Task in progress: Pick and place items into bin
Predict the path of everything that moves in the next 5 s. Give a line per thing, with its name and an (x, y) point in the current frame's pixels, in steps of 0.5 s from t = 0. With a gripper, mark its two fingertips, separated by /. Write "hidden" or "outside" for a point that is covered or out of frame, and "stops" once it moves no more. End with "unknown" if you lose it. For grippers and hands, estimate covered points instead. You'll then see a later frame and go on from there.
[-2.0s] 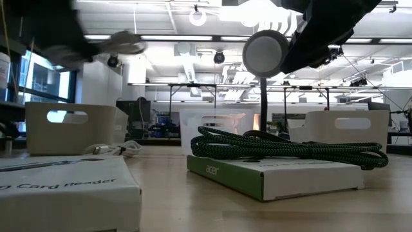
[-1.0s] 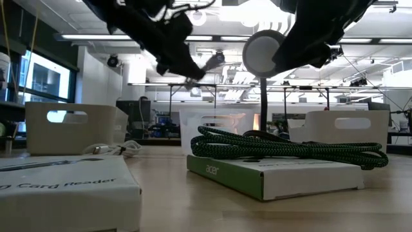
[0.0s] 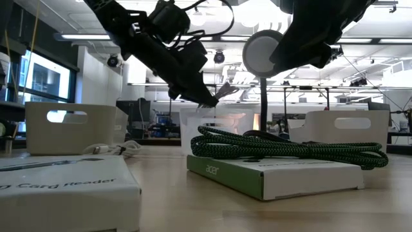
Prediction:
white bundled cable: (216, 99) (215, 120) (215, 140) (215, 144) stops
beige plastic bin: (76, 128) (76, 128) (76, 128) (76, 128) (76, 128) (76, 128) (76, 128) (76, 128) (78, 128) (85, 128) (92, 128)
robot's left gripper: (214, 95)/(215, 95) (215, 94)/(217, 93) (204, 42)/(202, 36) (114, 61)/(108, 54) (127, 78)/(123, 74) (135, 83)/(134, 80) (122, 106)/(128, 99) (115, 131)/(128, 126) (117, 133)/(128, 130) (119, 122)/(129, 114) (117, 110)/(126, 104)
robot's right gripper: (272, 60)/(273, 70) (272, 60)/(273, 70) (272, 61)/(274, 70) (289, 69)/(288, 80) (290, 70)/(287, 80) (290, 70)/(287, 80) (306, 81)/(298, 88) (310, 80)/(300, 87) stops

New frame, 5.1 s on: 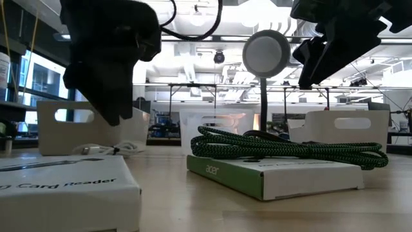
white cable with black tie: (106, 150) (106, 150) (106, 150) (106, 150) (106, 150) (106, 150) (110, 151) (124, 151) (133, 150) (142, 149) (163, 135)
beige plastic bin: (93, 128) (93, 128) (96, 128) (106, 130) stops
robot's left gripper: (117, 109)/(127, 101) (89, 120)/(99, 112) (83, 121)/(95, 122) (102, 122)/(112, 122) (104, 105)/(116, 99) (101, 127)/(120, 122) (101, 140)/(123, 137) (105, 145)/(125, 143) (112, 145)/(119, 144) (132, 141)/(134, 140) (160, 125)/(162, 123)
robot's right gripper: (313, 81)/(301, 87) (317, 84)/(304, 89) (318, 85)/(306, 91) (328, 88)/(315, 94) (321, 87)/(309, 91) stops

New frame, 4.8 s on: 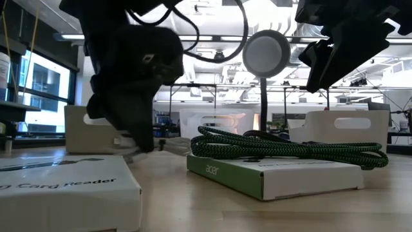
white cable with black tie: (154, 146) (176, 118) (200, 66) (208, 74) (217, 82) (213, 89) (214, 99) (216, 138) stops
robot's left gripper: (148, 135)/(150, 134) (172, 105)/(174, 102) (201, 54)/(203, 50) (228, 48)/(230, 45) (216, 75)/(218, 73) (212, 81)/(213, 80) (210, 82)/(214, 79) (218, 77)/(226, 65) (239, 25)/outside outside (74, 48)/(24, 10)
robot's right gripper: (321, 86)/(309, 91) (338, 97)/(325, 101) (352, 75)/(340, 80) (346, 60)/(338, 67) (353, 53)/(344, 62) (353, 49)/(344, 58) (354, 49)/(345, 59) (354, 49)/(344, 58) (345, 43)/(336, 52) (315, 22)/(307, 36) (313, 71)/(304, 85)

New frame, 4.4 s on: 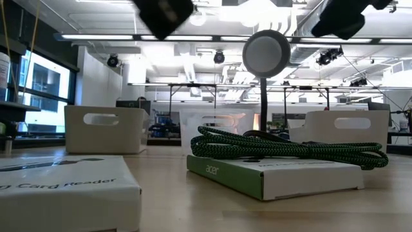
green and white Acer box: (275, 176) (275, 176) (275, 176) (275, 176) (273, 175) (267, 172) (266, 170) (261, 167) stops
robot's left gripper: outside (84, 46)/(38, 6) (101, 61)/(69, 42) (110, 65)/(89, 54) (114, 61)/(101, 55) (121, 62)/(109, 59) (125, 62)/(114, 58) (125, 62)/(114, 58) (125, 61)/(115, 58) (127, 60)/(117, 57) (129, 60)/(119, 57)
robot's right gripper: (320, 20)/(311, 34) (318, 57)/(307, 73) (310, 112)/(301, 121) (312, 148)/(302, 150) (299, 150)/(295, 152) (301, 151)/(298, 152) (301, 155)/(298, 156) (300, 156)/(296, 157) (309, 163)/(306, 162) (301, 159)/(299, 159) (299, 150)/(297, 151)

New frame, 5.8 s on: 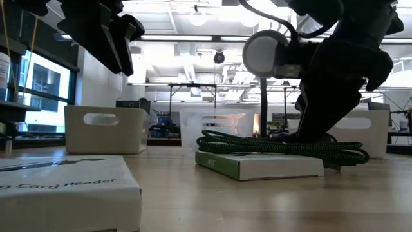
black bundled cable: (290, 140) (278, 96) (259, 39) (241, 64) (223, 89) (218, 106) (220, 125) (220, 136) stops
robot's left gripper: (130, 60)/(120, 57) (131, 60)/(122, 58) (137, 59)/(129, 58) (135, 46)/(127, 42) (134, 44)/(126, 40) (135, 44)/(128, 41) (140, 43)/(134, 41) stops
robot's right gripper: (298, 147)/(296, 149) (286, 97)/(285, 103) (259, 42)/(261, 49) (241, 55)/(244, 60) (220, 92)/(224, 96) (217, 108)/(222, 110) (215, 108)/(222, 111) (206, 97)/(214, 102) (215, 59)/(221, 68) (269, 21)/(265, 42) (299, 53)/(292, 63)

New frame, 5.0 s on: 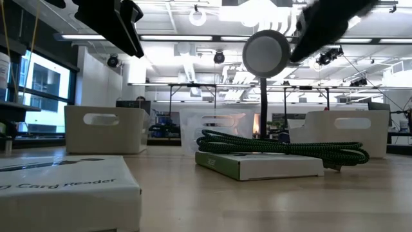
green braided cable: (283, 148) (283, 148) (283, 148) (281, 148) (280, 148) (279, 148) (272, 135) (257, 103) (242, 72) (232, 72) (227, 94)
robot's left gripper: (141, 42)/(135, 40) (140, 42)/(133, 40) (140, 42)/(133, 39) (140, 42)/(133, 38) (140, 41)/(134, 38) (140, 41)/(134, 38) (140, 41)/(134, 38) (141, 41)/(135, 38) (145, 38)/(139, 35) stops
robot's right gripper: (299, 53)/(292, 63) (330, 133)/(315, 132) (325, 164)/(312, 157) (324, 164)/(313, 160) (320, 163)/(315, 161) (319, 162)/(315, 161) (315, 157)/(312, 156) (287, 77)/(287, 79) (241, 60)/(244, 63) (234, 84)/(238, 86) (228, 106)/(232, 109)

